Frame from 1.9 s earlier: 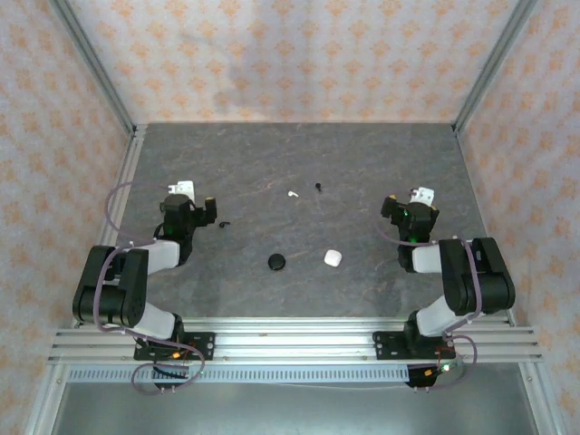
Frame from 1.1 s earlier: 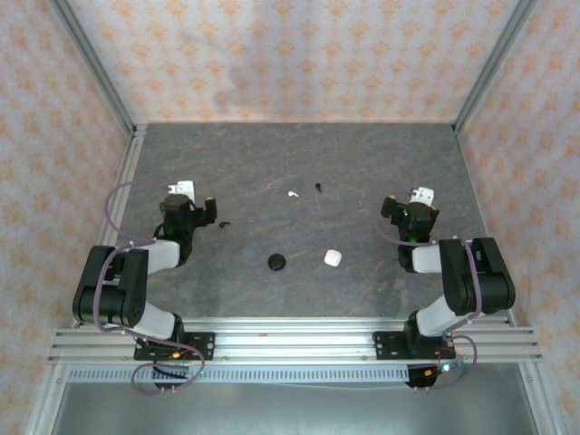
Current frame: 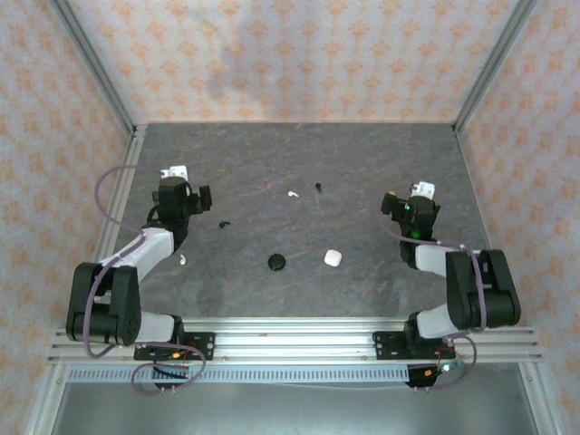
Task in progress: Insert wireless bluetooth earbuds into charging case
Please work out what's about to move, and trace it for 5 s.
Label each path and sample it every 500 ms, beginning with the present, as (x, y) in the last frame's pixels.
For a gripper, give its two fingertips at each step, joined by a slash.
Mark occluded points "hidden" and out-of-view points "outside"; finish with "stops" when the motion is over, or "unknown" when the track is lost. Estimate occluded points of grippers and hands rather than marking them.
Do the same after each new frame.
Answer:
robot's left gripper: (169, 190)/(202, 188) (148, 214)/(182, 200) (220, 264)/(251, 259) (266, 266)/(293, 260) (269, 266)/(292, 262) (269, 263)/(286, 264) (272, 255)/(286, 259) (285, 232)/(298, 238) (295, 228)/(307, 234) (301, 226)/(313, 232) (303, 227)/(315, 235)
robot's right gripper: (390, 197)/(422, 197) (367, 174)/(397, 174) (331, 209)/(357, 208) (329, 215)/(355, 215) (328, 217)/(354, 217) (326, 217)/(351, 218) (321, 223)/(341, 225) (313, 221)/(325, 228) (306, 223)/(315, 230) (303, 224)/(309, 232) (305, 227)/(306, 228)

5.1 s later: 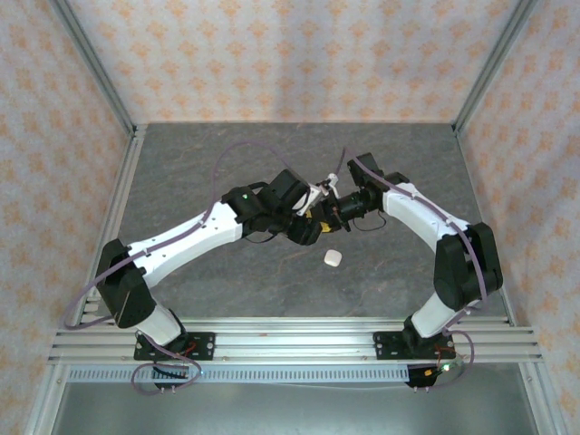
round black charging case: hidden hidden (309, 170) (313, 165) (314, 163) (312, 163) (306, 165) (301, 181) (297, 186) (296, 172) (307, 140)
robot's left gripper: (301, 225)/(317, 235) (275, 199)/(304, 199) (286, 184)/(301, 171) (301, 174)/(308, 162) (308, 165)/(312, 157) (310, 164)/(312, 161) (297, 155)/(300, 155) (298, 184)/(300, 186) (295, 183)/(296, 185) (285, 161)/(296, 171) (252, 151)/(265, 145)
robot's right gripper: (304, 225)/(305, 226) (303, 199)/(304, 201) (310, 170)/(311, 172) (313, 164)/(314, 166) (312, 162)/(313, 164) (313, 160)/(314, 166) (326, 153)/(335, 151) (305, 187)/(307, 184) (304, 186)/(304, 185) (302, 173)/(302, 173) (315, 144)/(315, 144)

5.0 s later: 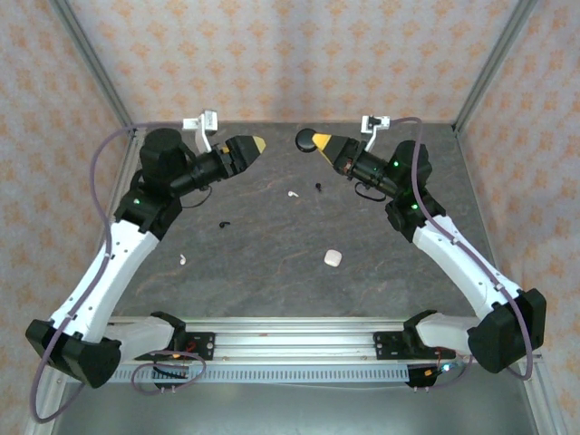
round black charging case: (307, 140) (308, 135) (308, 135) (309, 133) (303, 149) (288, 167) (264, 187) (235, 206) (219, 227) (219, 232) (218, 233)
robot's left gripper: (252, 151)/(265, 145) (293, 144)/(301, 139) (304, 138)/(309, 136) (306, 139)/(309, 138) (302, 150)/(304, 151) (288, 177)/(290, 178) (256, 192)/(258, 194) (230, 215)/(233, 217) (214, 236)/(217, 238) stops
robot's right gripper: (315, 144)/(315, 145) (316, 140)/(316, 140) (316, 140)/(316, 140) (316, 139)/(316, 139) (309, 150)/(311, 149) (299, 160)/(302, 159) (297, 154)/(303, 154) (244, 201)/(256, 199) (215, 225)/(226, 218) (212, 223)/(222, 215) (211, 227)/(219, 219)

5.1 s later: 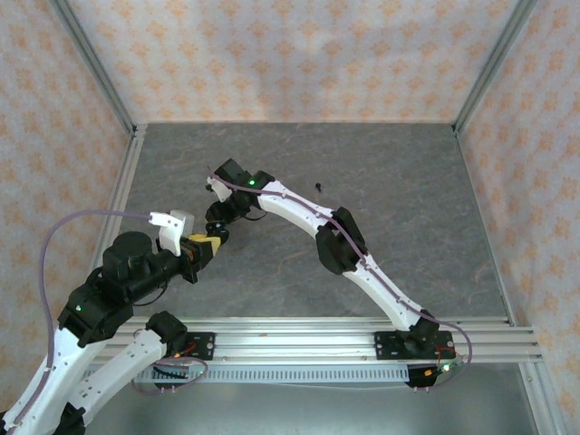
round black charging case: (217, 233) (217, 236) (216, 235) (217, 234) (222, 231) (228, 227) (234, 223) (239, 222) (242, 225) (245, 228) (247, 228)
robot's left gripper: (213, 240)/(215, 241) (213, 243)/(215, 244) (212, 242)/(214, 243) (214, 241)/(216, 242) (219, 237)/(221, 237) (229, 230)/(231, 231) (234, 227)/(236, 228) (235, 227)/(237, 227) (244, 229)/(246, 230) stops
robot's right gripper: (210, 227)/(218, 219) (210, 228)/(218, 219) (212, 229)/(219, 221) (219, 226)/(223, 221) (239, 226)/(243, 223) (274, 227)/(278, 226) (278, 228)/(284, 227) (282, 231)/(292, 230) (281, 225)/(292, 223) (280, 229)/(291, 227) (280, 233)/(290, 230)

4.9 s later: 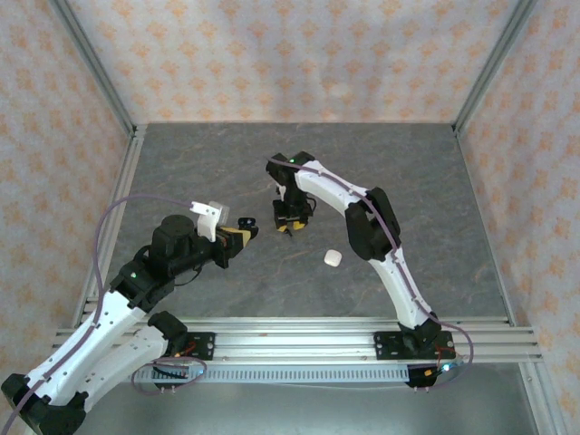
round black charging case: (247, 228) (247, 228) (248, 229) (254, 223) (265, 203) (272, 190) (274, 185) (277, 180) stops
black earbud: (288, 232) (289, 233) (290, 233) (295, 221) hidden hidden hidden (271, 169) (271, 169) hidden hidden
robot's left gripper: (244, 234)/(246, 235) (244, 234)/(246, 235) (244, 235)/(246, 236) (249, 231)/(251, 232) (261, 207)/(263, 209) (271, 192)/(273, 193) (273, 187)/(275, 188) stops
robot's right gripper: (281, 232)/(291, 229) (278, 234)/(287, 230) (283, 235)/(288, 233) (290, 229)/(292, 229) (291, 177)/(293, 176) (294, 150)/(295, 149) (280, 161)/(281, 160) (276, 172)/(276, 171) stops

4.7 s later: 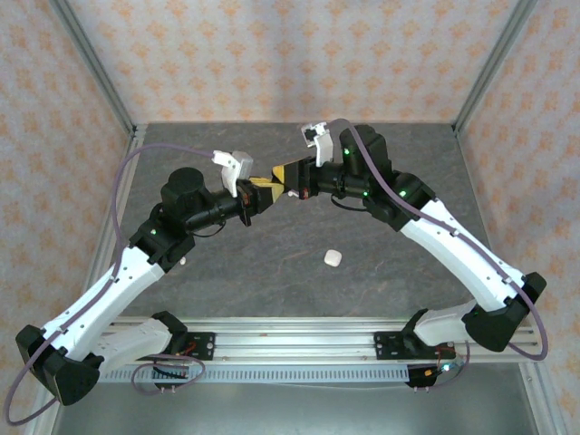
round black charging case: (280, 180) (279, 180) (278, 179) (278, 179) (278, 180) (277, 186) (275, 196) (276, 201) (279, 203) (282, 205) (284, 206)
robot's left gripper: (277, 185)/(279, 186) (275, 184)/(277, 186) (275, 184)/(277, 186) (275, 184)/(277, 186) (275, 184)/(277, 186) (271, 192)/(272, 194) (270, 204)/(271, 206) (271, 208)/(273, 209) (275, 212)/(277, 213) stops
robot's right gripper: (277, 174)/(278, 174) (279, 173)/(279, 173) (275, 179)/(278, 177) (272, 181)/(281, 173) (276, 166)/(287, 158) (311, 166)/(324, 168) (303, 197)/(315, 198) (309, 183)/(321, 183) (312, 180)/(323, 181) (315, 186)/(323, 186) (318, 197)/(322, 197)

